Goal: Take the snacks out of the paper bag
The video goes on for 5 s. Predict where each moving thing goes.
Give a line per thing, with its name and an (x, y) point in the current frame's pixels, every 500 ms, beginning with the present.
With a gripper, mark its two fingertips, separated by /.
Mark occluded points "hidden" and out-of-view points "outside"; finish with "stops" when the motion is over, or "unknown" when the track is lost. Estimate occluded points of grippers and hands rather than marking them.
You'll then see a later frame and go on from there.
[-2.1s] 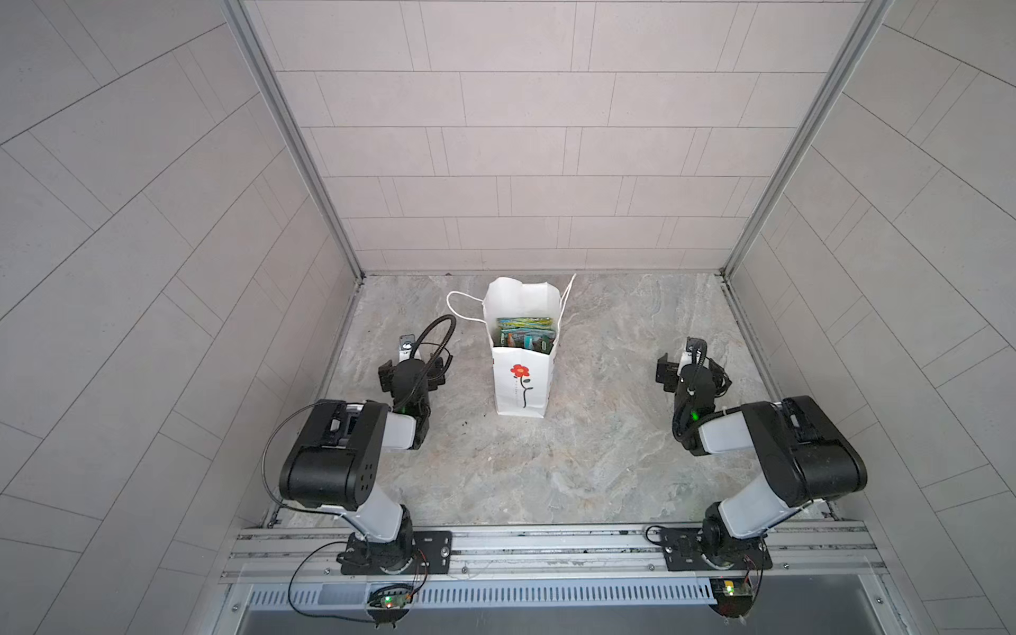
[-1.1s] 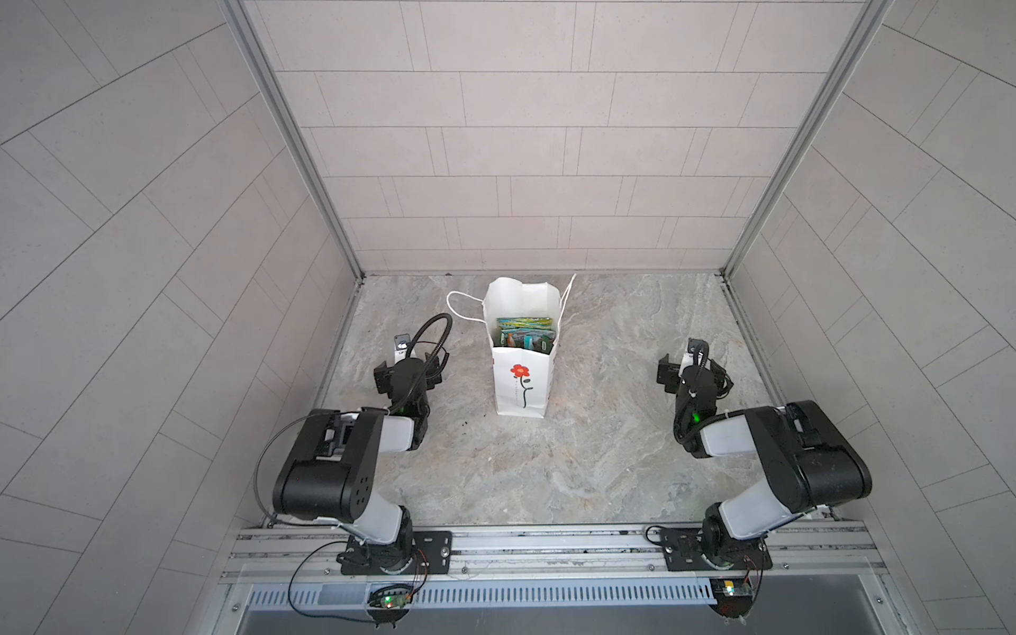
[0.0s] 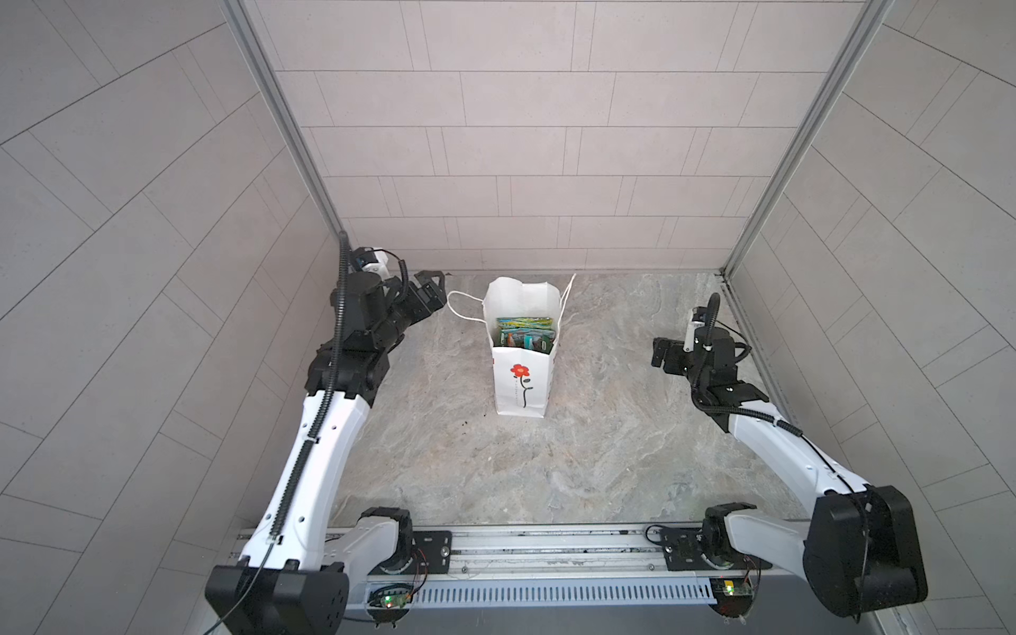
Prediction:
white paper bag with flower print: (522, 349) (522, 349) (522, 349) (518, 344) (511, 334) (506, 326) (505, 322) (512, 329) (530, 356) (531, 371) (529, 368)
teal candy packet: (525, 333) (525, 333) (525, 333) (522, 328) (515, 319) (511, 311) (511, 307) (521, 319) (543, 348) stops
yellow-green candy packet: (525, 325) (525, 325) (525, 325) (524, 321) (521, 312) (518, 305) (516, 301) (527, 312) (549, 343) (551, 357) (550, 352)
green candy packet: (524, 346) (524, 346) (524, 346) (517, 340) (504, 328) (497, 321) (501, 321) (511, 330) (533, 362) (533, 373) (531, 370)
orange snack packet: (524, 340) (524, 340) (524, 340) (518, 335) (508, 325) (502, 318) (504, 315) (513, 321) hidden (535, 366) (535, 364)
left gripper: (443, 297)/(441, 275) (458, 298)/(463, 282) (463, 295)/(466, 286) (470, 281)/(472, 276) (482, 260)/(484, 255) (496, 248)/(497, 244) (513, 255)/(513, 251) (535, 282)/(535, 278) (554, 313)/(554, 309) (551, 316)/(551, 311) (548, 305)/(548, 300)
right gripper: (652, 362)/(656, 340) (649, 366)/(651, 343) (638, 372)/(637, 349) (608, 375)/(604, 354) (562, 377)/(557, 358) (530, 377)/(524, 360) (524, 377)/(519, 358) (578, 381)/(575, 362) (631, 373)/(631, 350) (612, 384)/(602, 359) (561, 395)/(565, 374)

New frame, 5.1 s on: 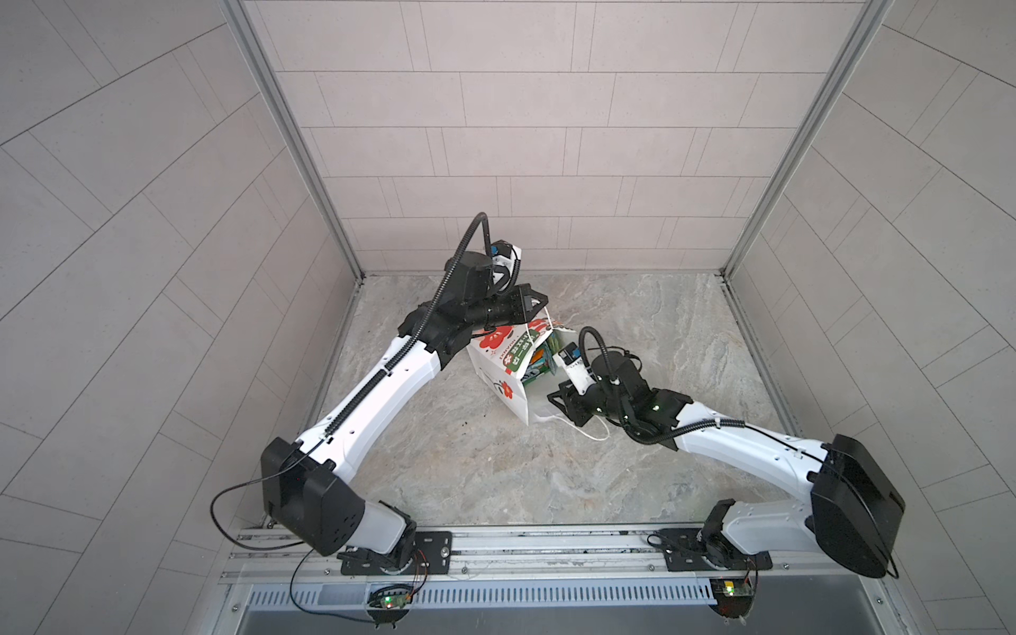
teal candy packet: (543, 354) (542, 354) (541, 354) (539, 351) (539, 348) (544, 350) (551, 352) (559, 352) (575, 352) (602, 347) (624, 341)
right gripper: (548, 398)/(556, 378) (543, 389)/(549, 368) (538, 379)/(543, 359) (532, 370)/(538, 354) (536, 360)/(539, 355) (546, 367)/(547, 362) (556, 372)/(557, 368) (570, 371)/(573, 366) (595, 361)/(598, 356) (624, 347)/(627, 343) (640, 339)/(644, 334)

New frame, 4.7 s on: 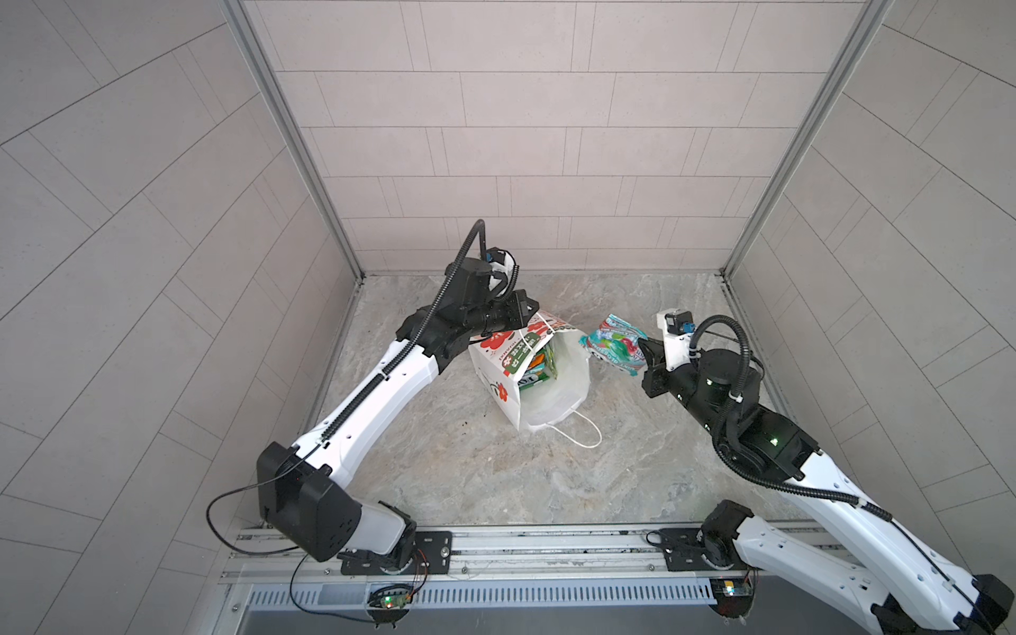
teal candy packet: (616, 344) (629, 338) (602, 329) (600, 326) (603, 327) stops
right gripper: (637, 343)/(640, 338) (643, 337)/(646, 332) (615, 329)/(617, 324) (615, 324)/(617, 319) (618, 326)/(623, 320) (628, 329)/(629, 318) (636, 349)/(625, 328) (590, 377)/(595, 357) (559, 386)/(571, 367) (548, 386)/(555, 365) (539, 382)/(544, 361)

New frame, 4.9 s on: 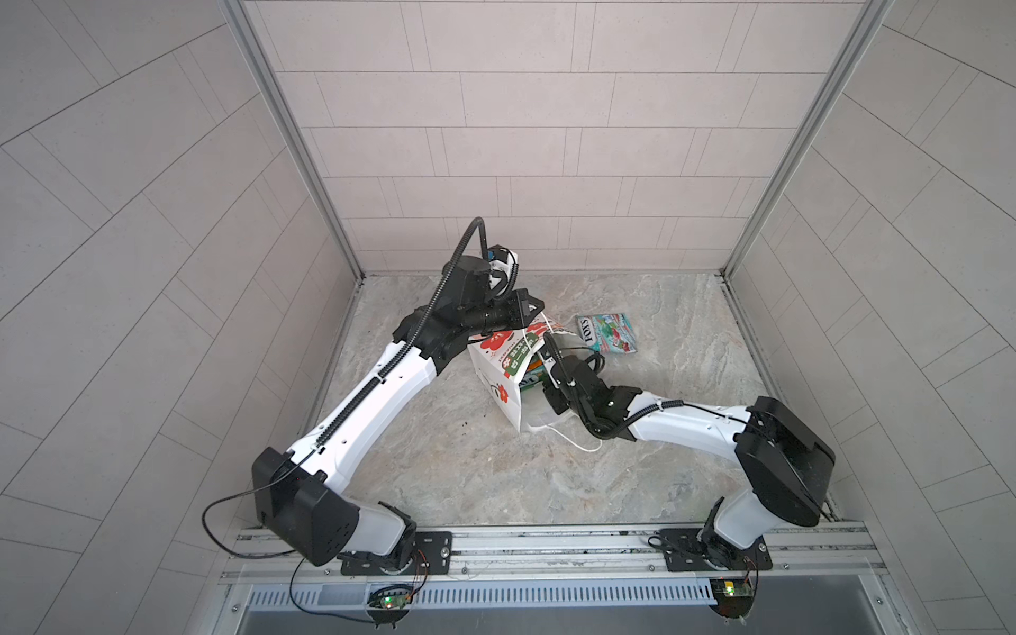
yellow-green candy packet: (540, 360) (537, 358) (534, 354) (535, 353) (545, 354) (558, 358) (574, 366) (599, 356) (631, 347) (660, 344) (661, 335)
right gripper: (540, 383)/(544, 362) (533, 377)/(539, 358) (529, 369)/(534, 356) (533, 364)/(536, 359) (549, 371)/(551, 366) (564, 377)/(567, 373) (581, 378)/(585, 373) (605, 365)/(608, 360) (635, 350)/(638, 346) (662, 336)/(665, 331) (665, 330)/(667, 325)

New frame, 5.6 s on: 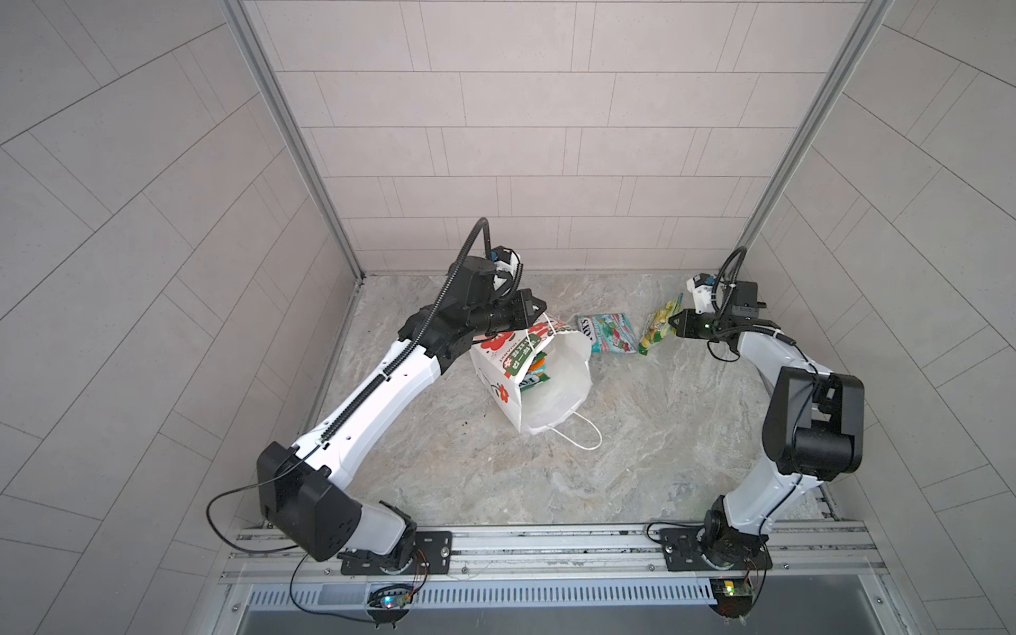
right gripper: (668, 322)/(670, 317) (676, 325)/(677, 320) (679, 330)/(683, 320) (676, 334)/(678, 317) (648, 361)/(636, 337) (613, 401)/(590, 375) (571, 415)/(553, 397) (574, 388)/(563, 370) (561, 380)/(553, 365) (544, 377)/(541, 364) (539, 371)/(539, 355)

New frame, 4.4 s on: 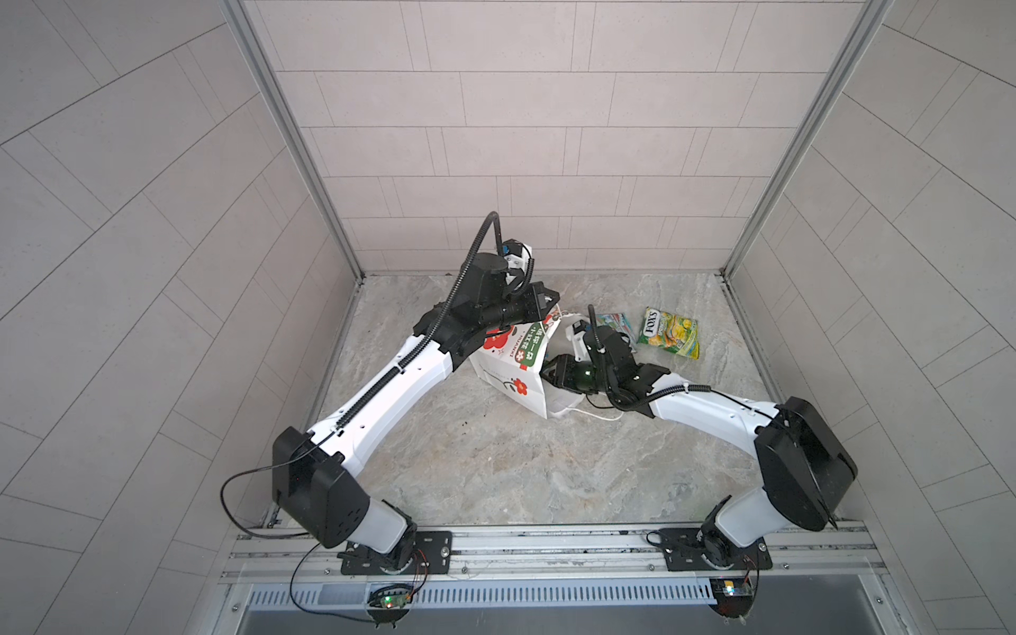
green candy packet: (535, 364) hidden hidden hidden (535, 356) (540, 358) (546, 362) (555, 368) (567, 371) (592, 364) (624, 350)
right gripper: (544, 378)/(541, 365) (539, 372)/(540, 356) (535, 367)/(538, 349) (530, 364)/(533, 348) (529, 354)/(532, 348) (537, 354)/(539, 349) (548, 356)/(549, 351) (560, 361)/(562, 357) (568, 363)/(570, 358) (589, 355)/(592, 349) (622, 342)/(625, 336)

